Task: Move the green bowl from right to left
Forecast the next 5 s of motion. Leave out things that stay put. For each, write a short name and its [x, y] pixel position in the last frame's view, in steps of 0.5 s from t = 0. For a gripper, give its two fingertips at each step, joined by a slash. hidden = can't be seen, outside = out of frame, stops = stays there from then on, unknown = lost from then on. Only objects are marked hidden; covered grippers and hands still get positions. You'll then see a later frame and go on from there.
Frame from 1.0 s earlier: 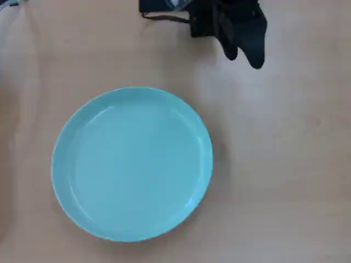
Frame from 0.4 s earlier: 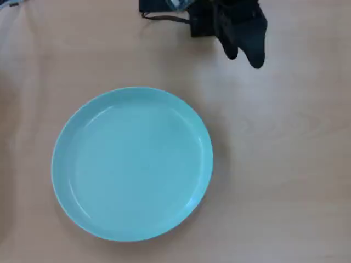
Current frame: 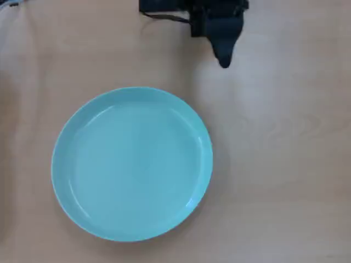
turquoise shallow bowl: [132, 164] [132, 164] [132, 164] [132, 164] [132, 164] [132, 164] [132, 164] [133, 166] [134, 169] [189, 184] [257, 182]
black robot gripper: [225, 66]/[219, 56] [172, 63]/[188, 56] [152, 90]/[180, 71] [157, 107]/[175, 86] [159, 119]/[172, 95] [156, 125]/[171, 97] [165, 109]/[170, 97] [170, 104]/[172, 98] [173, 106]/[174, 100] [215, 115]/[215, 108] [262, 108]/[260, 103]

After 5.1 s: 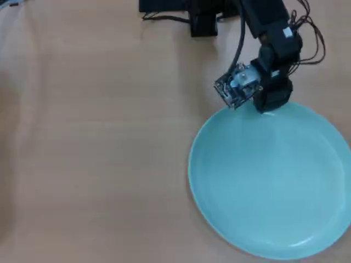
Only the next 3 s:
turquoise shallow bowl: [271, 180] [303, 164] [329, 151] stops
black robot gripper: [271, 106]/[269, 101] [292, 94]/[288, 89] [308, 84]/[304, 80] [310, 83]/[305, 78] [314, 91]/[305, 78] [312, 99]/[292, 76] [290, 89]/[260, 69]

